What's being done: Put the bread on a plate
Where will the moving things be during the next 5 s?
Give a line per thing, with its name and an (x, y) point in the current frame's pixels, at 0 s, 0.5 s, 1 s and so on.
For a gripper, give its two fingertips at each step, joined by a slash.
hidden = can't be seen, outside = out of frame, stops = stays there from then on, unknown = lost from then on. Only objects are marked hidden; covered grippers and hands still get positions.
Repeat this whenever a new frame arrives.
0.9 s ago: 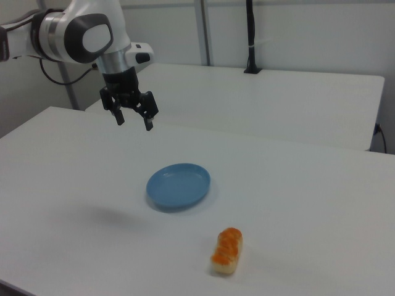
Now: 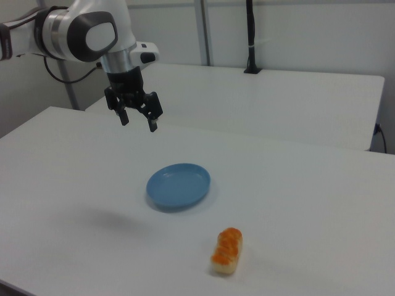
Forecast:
bread roll: (227, 250) (227, 250) (227, 250) (227, 250) (227, 251) (228, 240) (225, 215) (204, 199) (184, 183) (181, 179) (183, 178)
gripper: (154, 130)/(128, 124) (168, 139)/(140, 134) (207, 190)/(178, 185) (233, 228)/(202, 224) (242, 248)/(211, 245) (239, 253)/(226, 252) (234, 208)/(226, 207) (195, 172)/(186, 171) (186, 178)/(173, 175) (192, 172)/(169, 168) (172, 142)/(148, 134)

